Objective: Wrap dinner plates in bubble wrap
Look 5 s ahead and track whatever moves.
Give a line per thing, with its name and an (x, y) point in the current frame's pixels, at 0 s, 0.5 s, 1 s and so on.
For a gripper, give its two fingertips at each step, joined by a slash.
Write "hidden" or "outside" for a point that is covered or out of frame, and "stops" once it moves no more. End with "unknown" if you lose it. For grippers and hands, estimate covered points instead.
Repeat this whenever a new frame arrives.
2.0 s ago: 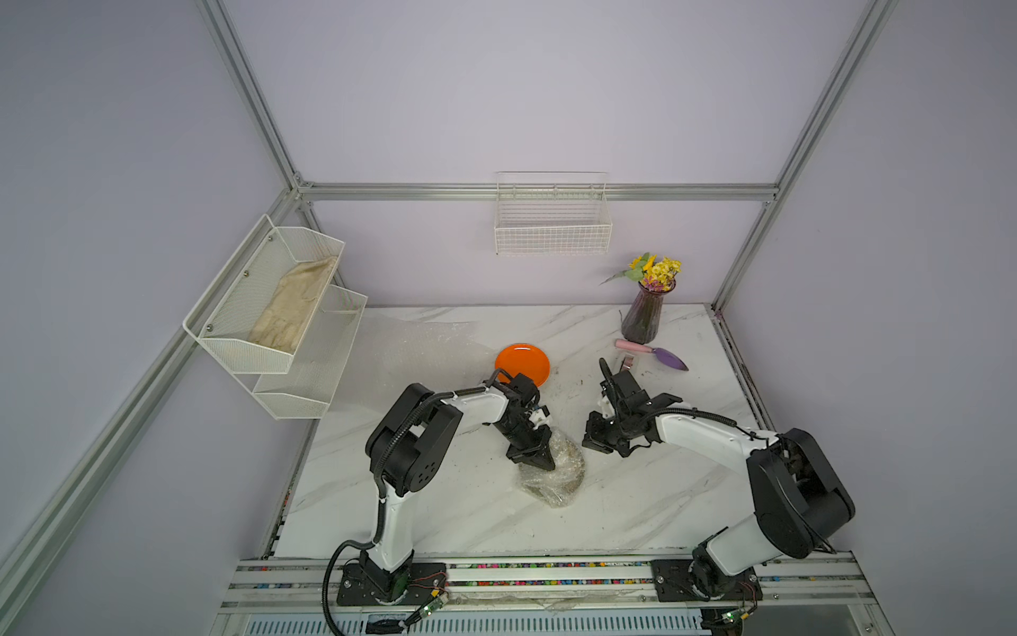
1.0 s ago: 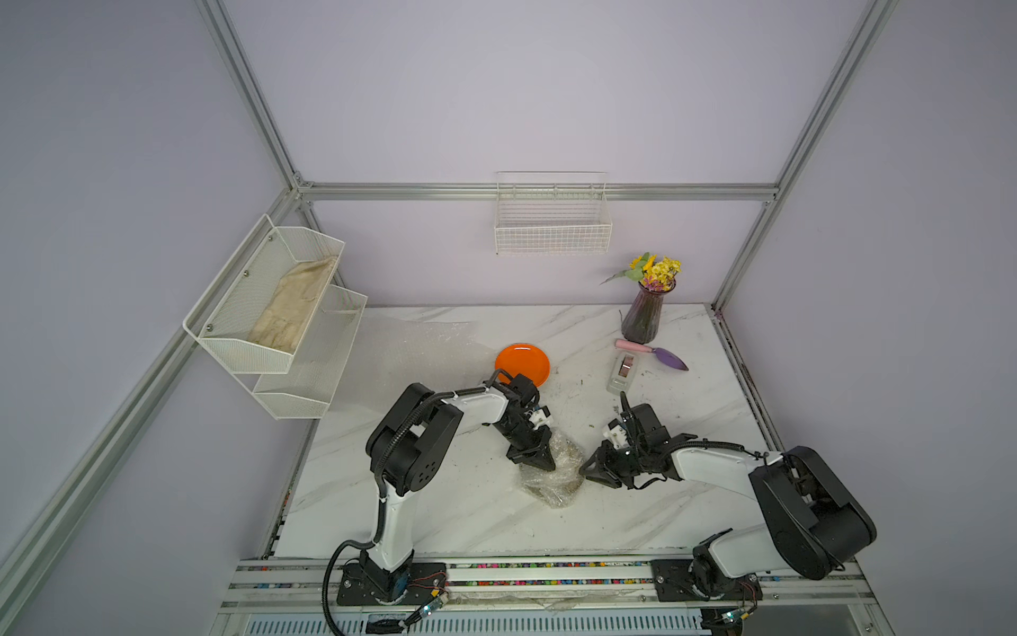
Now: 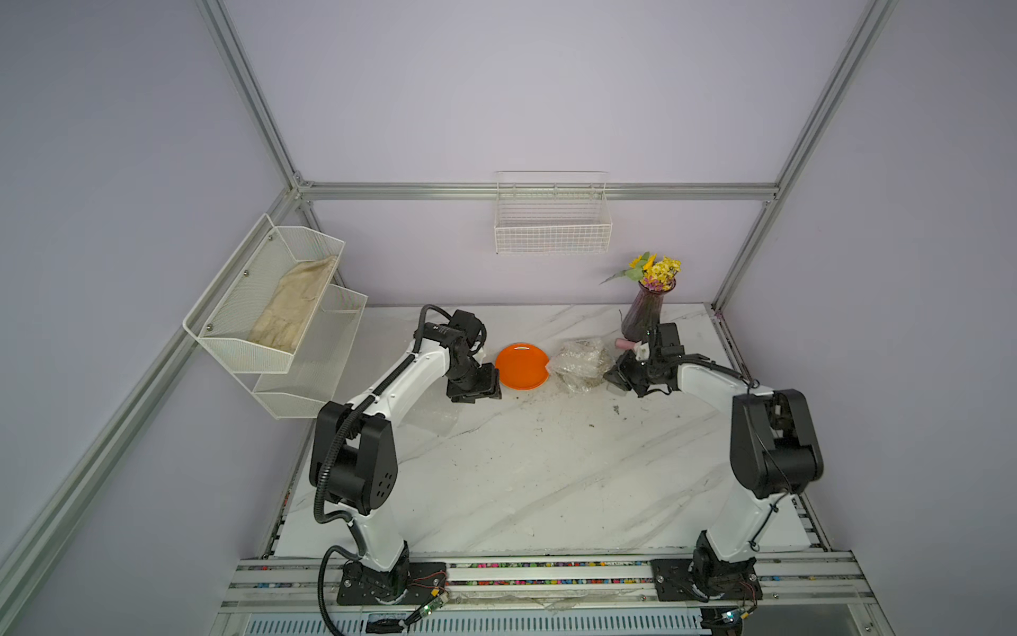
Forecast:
bubble-wrapped pale plate: (580, 364) (590, 329) stops
clear bubble wrap sheet: (413, 366) (416, 374) (419, 374) (422, 375) (426, 377) (429, 378) (432, 382) (432, 382) (455, 395) (526, 441) (558, 461)
robot's left gripper: (478, 400)/(501, 396) (458, 399)/(482, 396) (462, 380)/(485, 379) (457, 374)/(481, 376) (459, 365)/(467, 367) (457, 336)/(457, 336) (467, 352)/(467, 352) (470, 354)/(470, 354) (451, 344)/(471, 344) (461, 396)/(480, 394) (496, 439)/(514, 438)
robot's right gripper: (604, 375)/(605, 376) (606, 338)/(607, 340) (605, 334)/(610, 342) (609, 323)/(615, 332) (601, 348)/(608, 357) (509, 367)/(519, 374) (465, 384)/(481, 390) (453, 377)/(463, 382) (489, 393)/(489, 393) (598, 454)/(598, 454) (627, 447)/(646, 453)

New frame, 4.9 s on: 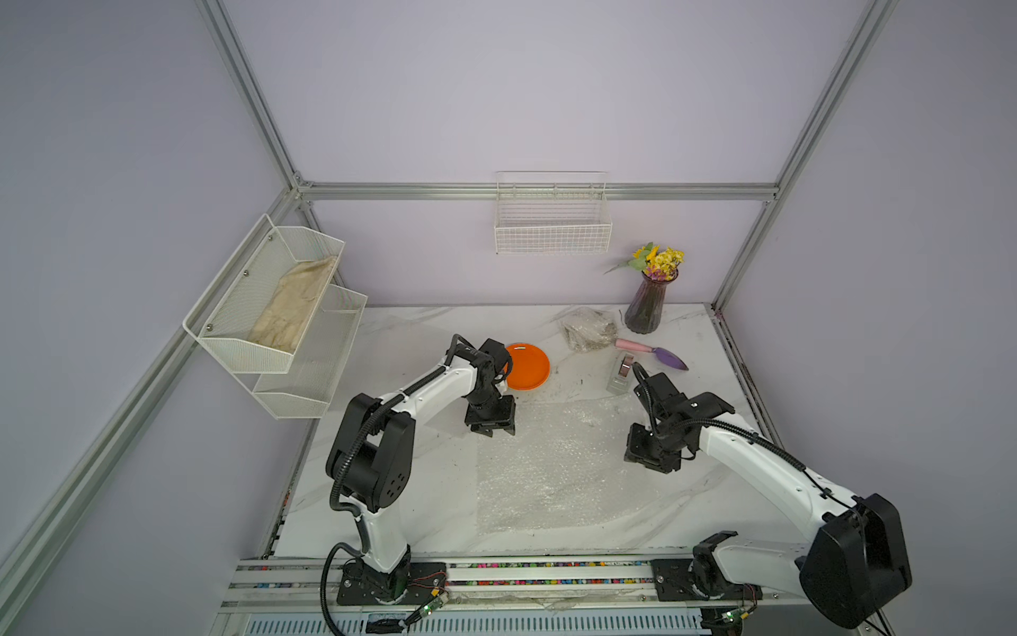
orange plate: (521, 366) (521, 366) (521, 366) (521, 366) (523, 366) (524, 366) (524, 366) (525, 363) (537, 371) (572, 441) (563, 457)
robot's left gripper: (495, 434)/(514, 432) (487, 433)/(507, 431) (487, 407)/(505, 401) (468, 381)/(487, 375) (487, 364)/(504, 357) (492, 362)/(508, 356) (501, 365)/(507, 363) (501, 364)/(501, 364) (507, 346)/(507, 346) (543, 437)/(543, 437) (534, 447)/(534, 447)
robot's right gripper: (626, 458)/(643, 464) (583, 421)/(597, 429) (545, 375)/(556, 383) (540, 366)/(550, 372) (544, 366)/(553, 371) (550, 368)/(555, 371) (546, 370)/(550, 371) (544, 369)/(551, 373) (568, 345)/(578, 350) (609, 360)/(619, 366) (608, 366)/(618, 371)

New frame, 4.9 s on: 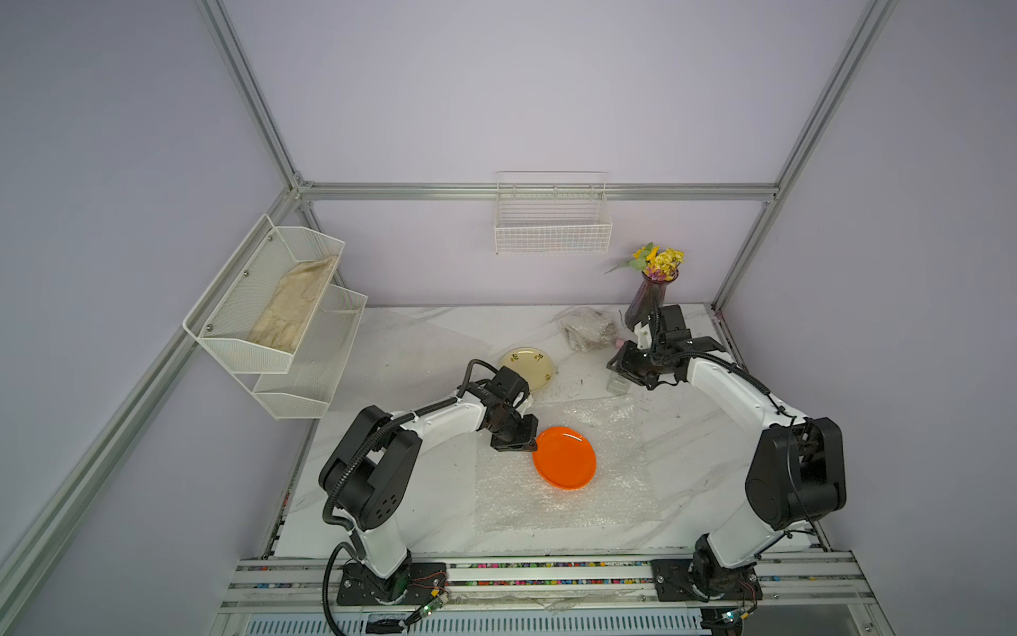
orange plate: (564, 456) (560, 460) (557, 465) (554, 470) (544, 470) (539, 470) (537, 471) (531, 471) stops
clear bubble wrap sheet: (564, 463) (558, 465) (556, 466) (555, 466) (545, 464) (539, 463) (537, 464) (532, 466) (531, 465) (525, 458) (529, 450)
robot's left gripper: (536, 447)/(536, 447) (531, 452)/(531, 452) (531, 452)/(531, 452) (499, 445)/(510, 443) (486, 451)/(499, 448) (485, 476)/(501, 473) (464, 509)/(481, 506) (460, 491)/(475, 489) (450, 509)/(467, 505) (455, 467)/(472, 465) (523, 464)/(535, 464)
robot's right gripper: (608, 365)/(618, 371) (608, 365)/(618, 371) (608, 367)/(619, 373) (599, 374)/(609, 378) (568, 492)/(573, 479) (590, 536)/(589, 519) (585, 526)/(585, 526) (577, 539)/(576, 526) (576, 532)/(576, 532) (562, 496)/(562, 496) (569, 474)/(569, 474)

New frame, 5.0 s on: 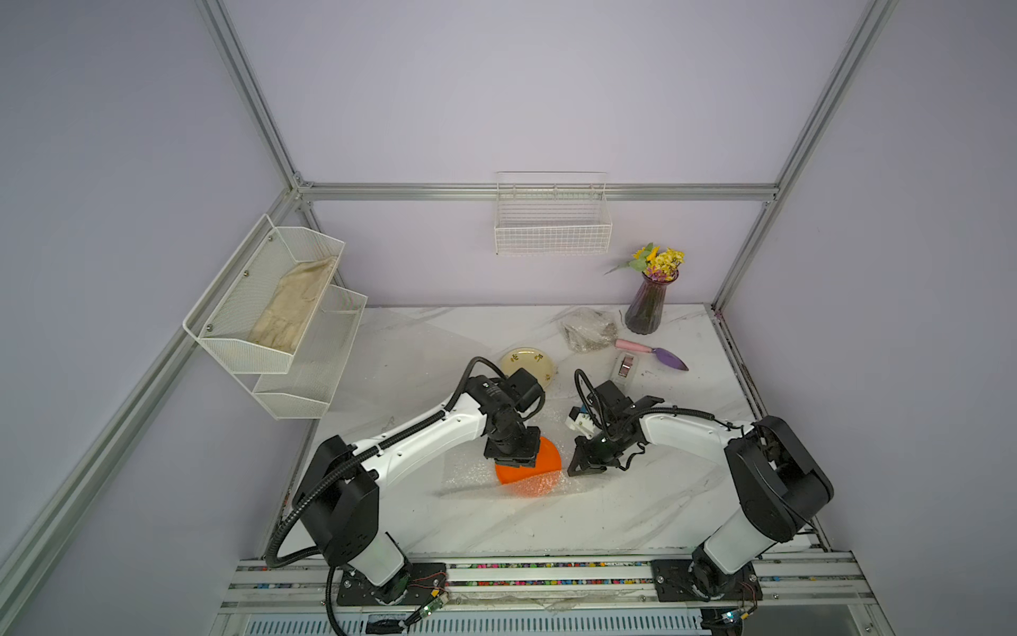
clear bubble wrap sheet: (529, 450) (531, 448) (531, 447) (530, 448) (529, 448) (529, 448) (529, 448) (514, 451) (507, 450) stops
robot's left gripper: (523, 463)/(535, 464) (530, 479)/(541, 481) (525, 481)/(533, 484) (522, 482)/(530, 484) (522, 482)/(530, 484) (522, 482)/(530, 484) (522, 483)/(530, 484) (524, 482)/(528, 483) (529, 476)/(531, 476) (523, 463)/(523, 463) (527, 464)/(527, 464)
robot's right gripper: (568, 474)/(568, 474) (570, 470)/(570, 470) (571, 457)/(575, 459) (558, 466)/(563, 468) (609, 450)/(625, 459) (608, 457)/(618, 463) (615, 464)/(619, 466) (556, 436)/(556, 436) (530, 471)/(530, 471) (524, 484)/(524, 484) (524, 478)/(530, 481)

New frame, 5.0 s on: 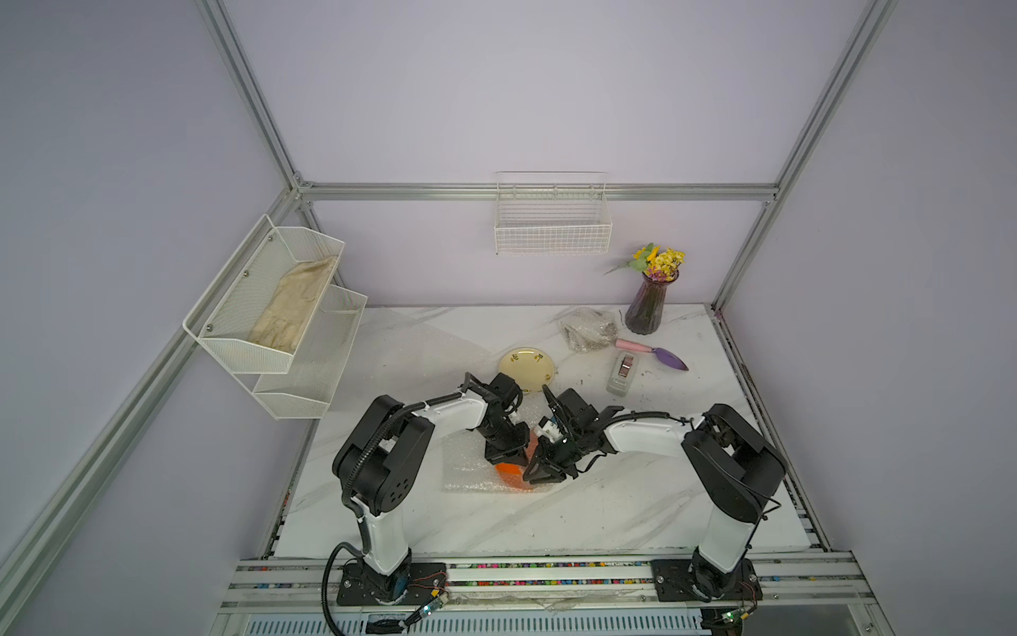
orange plate: (524, 458) (524, 460) (524, 461) (527, 461) (532, 461) (539, 461) (538, 461) (538, 466) (537, 476) stops
clear bubble wrap sheet: (501, 448) (502, 450) (502, 452) (505, 454) (516, 454) (532, 453) (532, 454) (533, 460) (534, 471) stops
robot's left gripper: (527, 464)/(527, 464) (526, 462)/(526, 462) (529, 456)/(533, 455) (524, 484)/(526, 484) (522, 478)/(525, 478) (521, 478)/(523, 478) (521, 477)/(523, 477) (521, 477)/(522, 477) (515, 476)/(515, 476) (537, 452)/(541, 452) (523, 488)/(525, 488)
robot's right gripper: (524, 478)/(530, 481) (548, 481)/(548, 481) (541, 479)/(541, 479) (537, 468)/(538, 468) (556, 475)/(556, 475) (579, 424)/(592, 437) (589, 422)/(589, 422) (545, 430)/(545, 430) (534, 481)/(534, 481) stops

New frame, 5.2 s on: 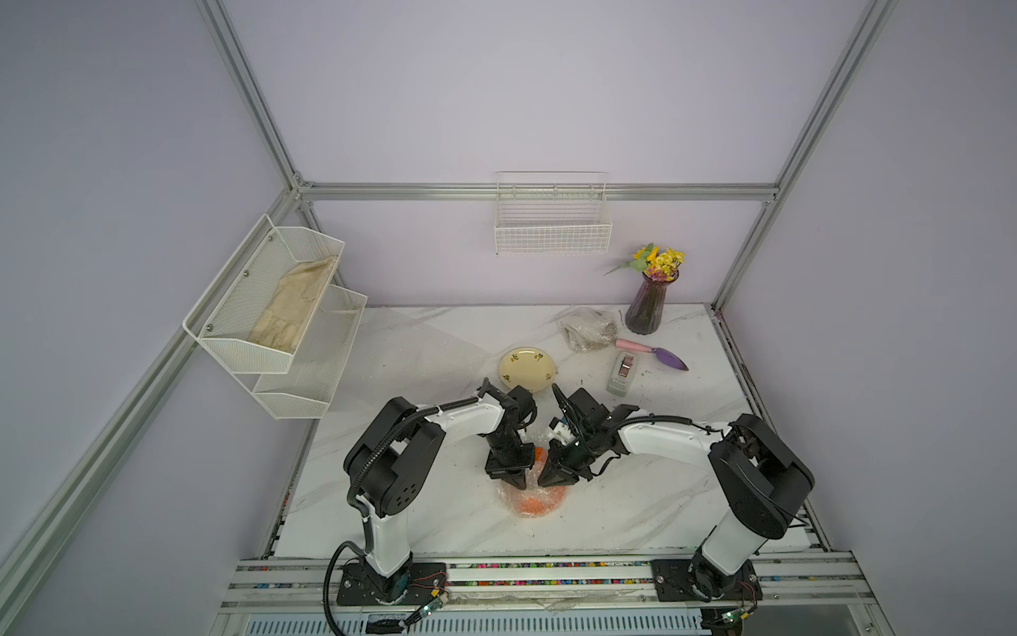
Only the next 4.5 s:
robot's left gripper: (523, 488)/(524, 488) (521, 488)/(522, 488) (518, 487)/(519, 487) (518, 487)/(518, 487) (518, 481)/(518, 481) (515, 470)/(515, 470) (509, 490)/(509, 490) (510, 486)/(510, 486) (526, 455)/(526, 455) (514, 487)/(514, 487)
robot's right gripper: (539, 484)/(542, 486) (544, 477)/(547, 478) (577, 425)/(587, 434) (584, 415)/(584, 415) (543, 441)/(543, 441) (522, 497)/(522, 497) (523, 495)/(523, 495) (521, 504)/(521, 504) (519, 504)/(520, 504) (527, 492)/(536, 496)

